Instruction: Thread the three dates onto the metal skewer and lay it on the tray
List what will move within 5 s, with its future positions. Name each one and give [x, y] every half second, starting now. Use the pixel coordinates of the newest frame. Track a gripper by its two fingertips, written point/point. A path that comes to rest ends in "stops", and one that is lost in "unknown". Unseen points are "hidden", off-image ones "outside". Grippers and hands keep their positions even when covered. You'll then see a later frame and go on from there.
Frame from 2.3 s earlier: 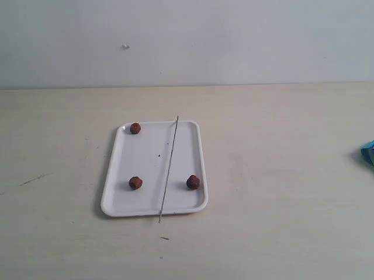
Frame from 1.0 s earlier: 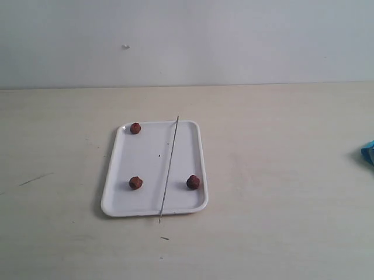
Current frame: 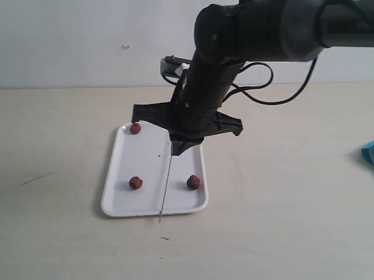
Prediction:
thin metal skewer: [169, 169] [169, 169] [169, 169] [171, 169] [174, 118] [232, 91] [309, 86] [373, 86] [373, 92] [323, 93] [282, 93]
robot's left gripper: outside outside outside outside outside outside outside outside outside [22, 68]/[22, 68] [110, 91]/[124, 92]
robot's right gripper: [174, 152]/[174, 152] [155, 160]/[171, 162] [160, 176]/[176, 178] [169, 178]/[170, 178] [174, 132]/[175, 132] [221, 92]/[222, 91] [343, 109]/[345, 109] outside [363, 84]/[365, 83] [311, 56]/[313, 56] [276, 118]/[277, 117]

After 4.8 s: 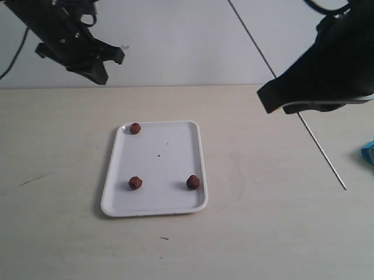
thin metal skewer: [285, 92] [277, 94] [270, 96] [268, 94] [267, 93] [267, 93] [267, 93] [267, 93] [267, 93] [253, 122] [230, 155]
dark red date: [135, 128] [135, 128] [135, 128] [135, 128] [135, 128] [136, 129] [136, 129] [139, 129] [140, 128] [143, 109] [132, 91]
robot's left gripper: [102, 81]/[104, 81] [119, 107]/[137, 111] [125, 117]/[143, 124] [126, 121]/[143, 128] [128, 128]/[145, 136] [132, 130]/[143, 134] [131, 129]/[144, 135] [132, 125]/[149, 132] [137, 129]/[148, 133] [138, 111]/[148, 112] [123, 89]/[130, 86]
robot's right gripper: [282, 106]/[284, 105] [274, 119]/[276, 119] [273, 117]/[275, 116] [270, 114]/[272, 113] [270, 112]/[271, 112] [270, 112]/[271, 112] [270, 112]/[271, 112] [270, 112]/[271, 112] [270, 112]/[271, 112] [254, 130]/[255, 130] [241, 188]/[242, 187]

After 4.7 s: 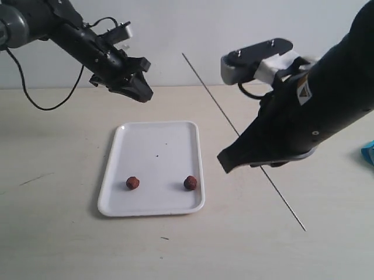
thin metal skewer: [244, 142] [221, 163] [223, 152] [225, 148] [227, 143] [226, 142] [223, 141] [220, 141] [221, 139] [222, 137] [221, 136]
dark red date: [144, 96] [124, 87] [124, 97] [136, 97] [148, 97] [152, 96] [149, 94] [147, 93] stops
robot's left gripper: [143, 98]/[151, 97] [125, 90]/[132, 87] [125, 101]/[133, 97] [147, 102]/[155, 96] [154, 101]/[162, 95] [155, 100]/[163, 93] [151, 99]/[159, 92] [149, 98]/[156, 91] [147, 100]/[155, 94] [150, 96]/[157, 89] [150, 95]/[158, 89]
robot's right gripper: [248, 162]/[250, 161] [236, 183]/[236, 182] [243, 166]/[244, 166] [248, 159]/[248, 158] [245, 156]/[246, 155] [244, 156]/[245, 155] [239, 154]/[240, 153] [238, 156]/[238, 156] [237, 152]/[237, 151] stops

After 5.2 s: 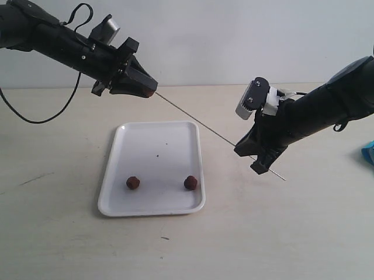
thin metal skewer: [220, 136] [217, 134] [213, 129] [210, 123] [208, 118] [206, 105] [201, 87] [204, 90] [215, 93] [220, 105] [220, 105]
dark red date: [148, 92] [156, 94] [171, 99] [175, 94] [178, 90] [181, 75] [184, 57] [192, 60] [203, 63] [207, 76] [207, 77]
robot's left gripper: [150, 95]/[158, 89] [158, 97]/[166, 91] [174, 102]/[182, 96] [178, 104]/[187, 98] [174, 107]/[193, 95] [162, 91]/[180, 78] [143, 102]/[162, 96] [133, 110]/[152, 108] [119, 147]/[134, 158] [123, 169]/[147, 185] [121, 167]/[146, 183]
robot's right gripper: [238, 152]/[238, 151] [235, 151]/[235, 151] [229, 146]/[229, 146] [226, 144]/[226, 143] [222, 137]/[222, 137] [218, 123]/[218, 123] [208, 110]/[209, 109] [210, 113]/[211, 113] [219, 113]/[220, 112] [224, 127]/[225, 127] [224, 127]/[225, 127]

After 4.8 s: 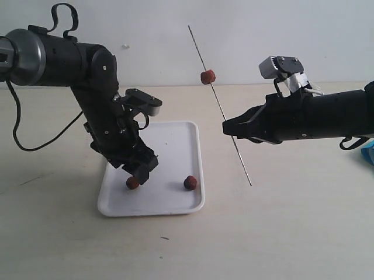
thin metal skewer: [220, 106] [219, 105] [218, 105] [218, 104] [218, 104] [218, 104] [218, 104] [218, 111] [219, 127] [225, 165] [223, 197]
dark red date: [207, 77] [207, 77] [207, 78] [206, 78] [206, 78] [206, 78] [206, 78] [205, 85] [205, 99] [207, 133] [201, 160]
dark red date: [133, 183] [133, 183] hidden hidden hidden hidden hidden hidden hidden [148, 123] [150, 104]
robot's left gripper: [121, 167]/[146, 184] [120, 171]/[145, 187] [126, 175]/[148, 189] [126, 181]/[148, 196] [128, 183]/[146, 194] [130, 184]/[144, 193] [131, 185]/[143, 192] [132, 185]/[144, 192] [135, 181]/[148, 187] [144, 150]/[156, 148] [150, 110]/[159, 103]
robot's right gripper: [224, 127]/[225, 127] [224, 127]/[225, 127] [222, 127]/[223, 127] [222, 127]/[223, 127] [222, 127]/[223, 127] [222, 127]/[223, 127] [222, 127]/[223, 127] [222, 132]/[222, 132] [223, 143]/[223, 143] [224, 174]/[225, 174] [223, 209]/[223, 209]

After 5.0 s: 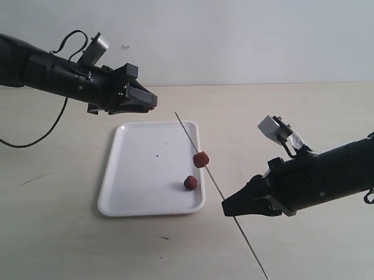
thin metal skewer: [223, 197] [205, 184] [192, 190] [192, 190] [192, 188] [192, 182] [191, 176] [188, 167] [178, 151] [169, 134] [166, 124]
dark red date: [201, 160] [187, 144] [174, 151] [176, 150] [176, 148] [177, 144] [177, 140] [175, 133] [168, 119] [161, 102] [160, 95]
dark red date: [150, 104] [152, 96] [154, 94] [155, 89] [158, 90] [158, 90] [158, 91] [158, 90] [158, 87] [158, 84] [157, 83]
robot's left gripper: [150, 110]/[159, 103] [154, 101]/[162, 93] [156, 100]/[164, 92] [158, 94]/[165, 86] [160, 94]/[167, 87] [161, 94]/[167, 87] [161, 95]/[167, 87] [161, 95]/[167, 87] [162, 91]/[168, 83] [162, 89]/[168, 81] [161, 93]/[170, 82]
robot's right gripper: [223, 209]/[223, 209] [203, 196]/[204, 197] [190, 205]/[191, 205] [190, 203]/[191, 203] [190, 201]/[190, 202] [190, 197]/[190, 197] [191, 193]/[192, 193] [190, 184]/[191, 184] [178, 163]/[179, 163] [162, 146]/[162, 147] [163, 140]/[164, 140]

